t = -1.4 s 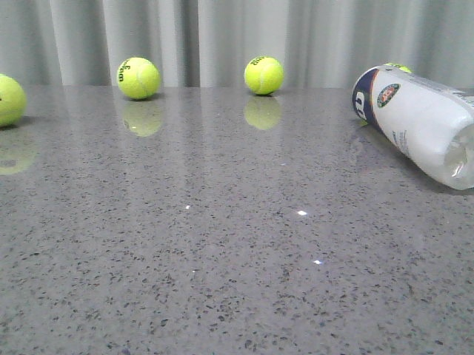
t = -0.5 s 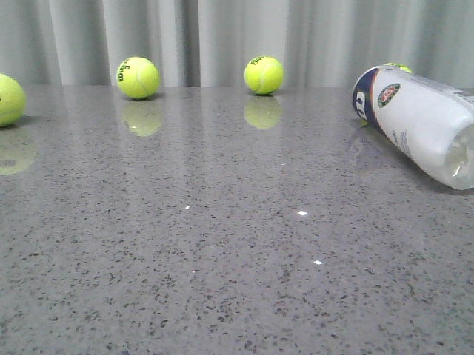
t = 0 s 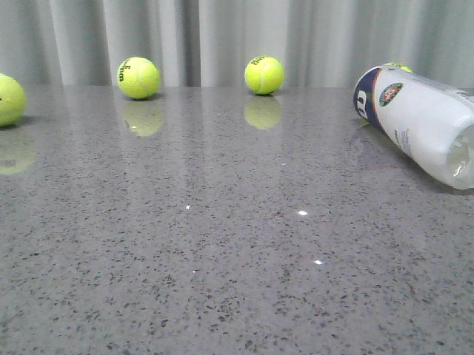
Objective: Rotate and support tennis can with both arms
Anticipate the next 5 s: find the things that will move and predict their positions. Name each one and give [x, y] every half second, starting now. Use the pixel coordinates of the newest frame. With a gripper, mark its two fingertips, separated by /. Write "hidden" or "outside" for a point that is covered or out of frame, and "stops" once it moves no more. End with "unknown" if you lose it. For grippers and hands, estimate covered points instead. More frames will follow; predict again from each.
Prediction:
white and blue Wilson tennis can: [424, 121] [424, 121] [424, 120] [424, 120] [297, 107] [216, 111] [211, 128] [210, 126] stops
robot's right gripper: outside outside [430, 57]/outside [411, 104]/[461, 114] [288, 67]/[310, 63] [239, 120]/[238, 100] [240, 135]/[234, 108] [245, 52]/[245, 29] [276, 19]/[276, 19] [447, 28]/[447, 28] outside

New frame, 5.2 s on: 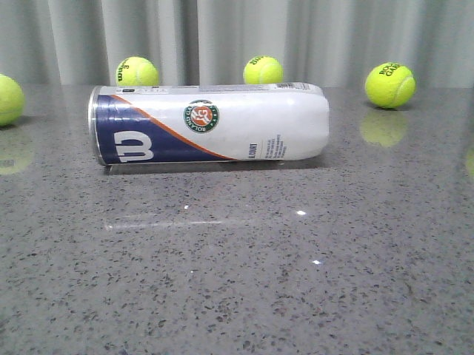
white and blue Wilson tennis can: [209, 124] [209, 124] [209, 125] [210, 124] [211, 113] [195, 60] [134, 20] [78, 53] [72, 59] [82, 51] [110, 48]
robot's left gripper: outside outside outside [26, 117]/[59, 80] [109, 127]/[129, 101] [125, 22]/[127, 20] outside outside outside outside outside

